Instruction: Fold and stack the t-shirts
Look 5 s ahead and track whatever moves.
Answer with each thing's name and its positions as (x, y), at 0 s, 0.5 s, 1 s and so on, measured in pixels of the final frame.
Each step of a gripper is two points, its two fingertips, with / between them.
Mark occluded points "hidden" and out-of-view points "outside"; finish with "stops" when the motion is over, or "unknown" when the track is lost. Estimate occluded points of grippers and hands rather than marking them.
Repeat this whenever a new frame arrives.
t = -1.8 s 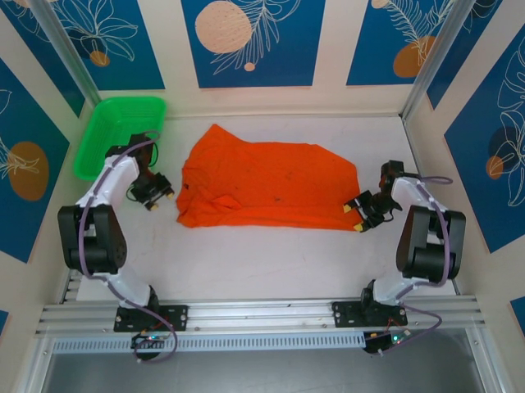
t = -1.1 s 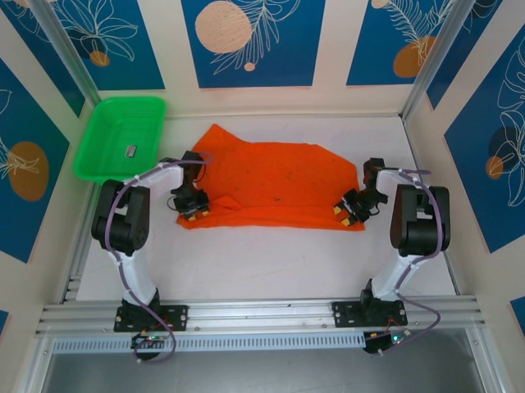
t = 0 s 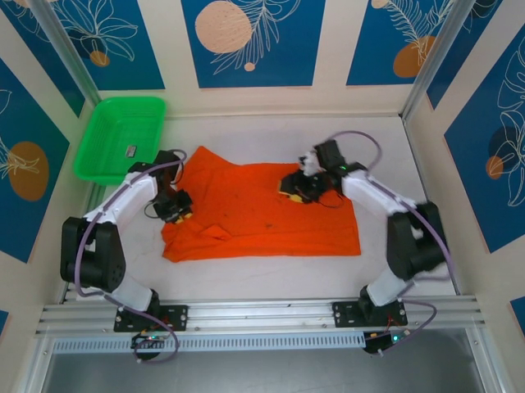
robot's left gripper: (183, 219)/(187, 217) (184, 239)/(186, 238) (184, 238)/(187, 237) (184, 238)/(187, 237) (184, 239)/(187, 237) (184, 239)/(187, 238) (182, 239)/(185, 238) (181, 239)/(184, 238) (187, 203)/(194, 200) (189, 250)/(195, 248) (183, 254)/(191, 252)
robot's right gripper: (280, 191)/(288, 196) (216, 211)/(227, 212) (214, 218)/(224, 218) (213, 221)/(222, 222) (215, 226)/(220, 226) (217, 224)/(218, 224) (225, 213)/(226, 213) (236, 219)/(245, 220) (284, 200)/(295, 207) (313, 241)/(321, 248) (319, 252)/(327, 259)

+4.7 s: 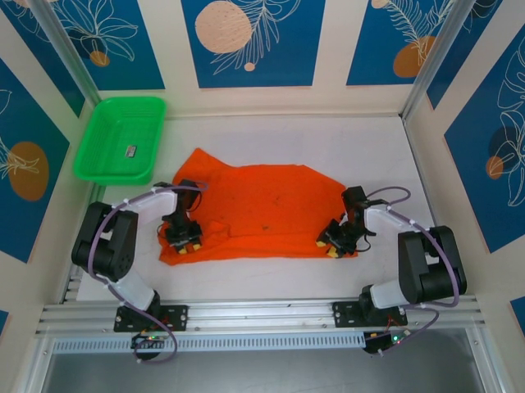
orange t-shirt: (253, 211) (251, 214) (251, 214) (251, 214) (251, 214) (251, 216) (254, 218) (256, 221) stops
robot's left gripper: (186, 252)/(194, 249) (181, 228)/(199, 224) (182, 155)/(209, 148) (189, 150)/(210, 144) (197, 156)/(208, 154) (201, 159)/(201, 159) (199, 167)/(199, 167) (192, 194)/(192, 194) (169, 220)/(184, 218) (180, 210)/(192, 204) (181, 211)/(193, 204)
robot's right gripper: (319, 245)/(327, 252) (322, 247)/(334, 259) (353, 194)/(366, 210) (345, 164)/(357, 177) (321, 169)/(331, 178) (320, 178)/(320, 179) (316, 173)/(325, 179) (317, 169)/(327, 175) (323, 176)/(333, 184) (321, 178)/(331, 186) (321, 182)/(330, 189)

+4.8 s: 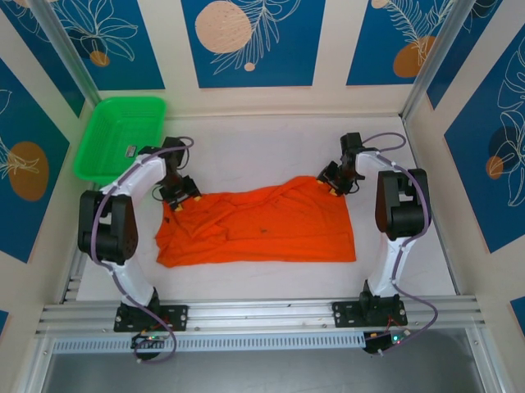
robot's left gripper: (183, 208)/(196, 201) (180, 215)/(192, 209) (178, 224)/(188, 219) (183, 226)/(188, 224) (188, 221)/(188, 221) (198, 205)/(198, 205) (185, 220)/(185, 220) (182, 221)/(182, 221) (180, 224)/(180, 224) stops
robot's right gripper: (321, 182)/(330, 190) (322, 181)/(331, 189) (323, 182)/(332, 190) (323, 182)/(332, 190) (326, 181)/(335, 189) (324, 163)/(334, 170) (293, 175)/(303, 176) (298, 179)/(299, 180) (298, 175)/(308, 177) (303, 179)/(315, 180) (309, 184)/(309, 184)

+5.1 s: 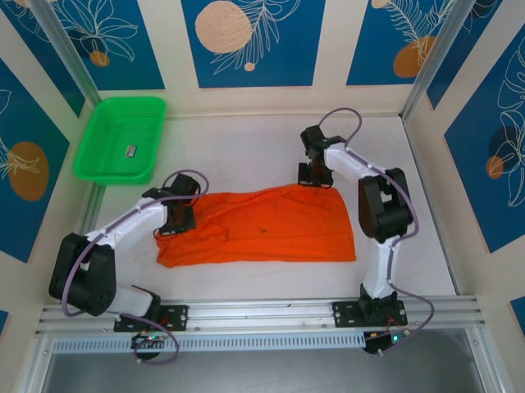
orange t-shirt: (258, 226) (255, 230) (253, 232) (253, 232) (253, 232) (254, 230) (255, 219) (258, 211) (260, 206) stops
robot's left gripper: (179, 228)/(179, 228) (176, 230)/(176, 230) (172, 235)/(172, 235) (172, 235)/(172, 235) (172, 235)/(172, 235) (174, 225)/(174, 225) (192, 147)/(192, 147) (202, 131)/(202, 131) (201, 130)/(202, 130) (204, 134)/(205, 134) (205, 136)/(207, 136)
robot's right gripper: (308, 185)/(309, 185) (307, 227)/(314, 227) (318, 189)/(330, 194) (301, 195)/(314, 196) (306, 202)/(311, 201) (316, 194)/(317, 194) (346, 171)/(346, 172) (350, 173)/(351, 175) (355, 164)/(363, 174) (347, 161)/(356, 170) (341, 165)/(341, 166)

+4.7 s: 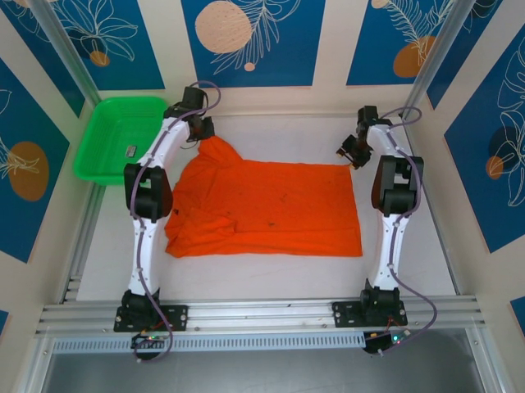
orange t-shirt: (262, 205) (262, 205) (262, 205) (262, 208) (263, 212) (264, 216) stops
robot's left gripper: (204, 135)/(205, 134) (206, 136)/(207, 136) (207, 137)/(207, 137) (201, 152)/(201, 152) (190, 188)/(190, 188) (188, 194)/(189, 194) (189, 193)/(189, 193) (189, 192)/(190, 192) (191, 180)/(192, 180) (192, 168)/(193, 168) (182, 188)/(183, 187)
robot's right gripper: (341, 157)/(350, 164) (342, 166)/(343, 166) (351, 156)/(351, 156) (353, 169)/(354, 170) (356, 184)/(360, 188) (341, 188)/(346, 194) (341, 185)/(345, 190) (342, 191)/(342, 191) (345, 182)/(345, 183) (348, 175)/(349, 176) (360, 185)/(361, 185)

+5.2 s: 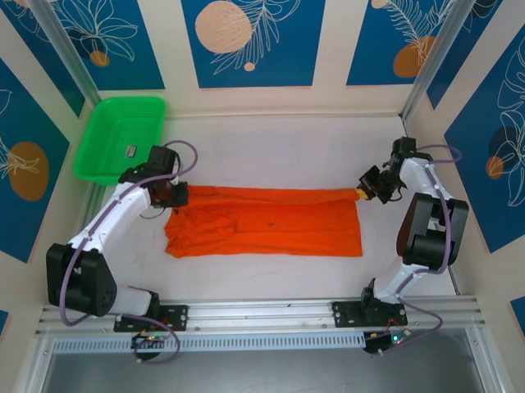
orange t-shirt: (264, 221) (265, 220) (266, 219) (269, 216) (276, 210) stops
robot's left gripper: (180, 200)/(182, 200) (152, 198)/(168, 196) (194, 185)/(200, 185) (170, 189)/(178, 188) (176, 168)/(186, 166) (211, 179)/(220, 176) (209, 188)/(217, 185) stops
robot's right gripper: (359, 192)/(360, 193) (361, 196)/(368, 205) (329, 190)/(334, 194) (340, 188)/(344, 193) (341, 165)/(350, 178) (259, 159)/(268, 164) (232, 178)/(239, 181) (229, 187)/(237, 189) (230, 190)/(232, 190) (236, 194)/(236, 194) (242, 214)/(244, 214)

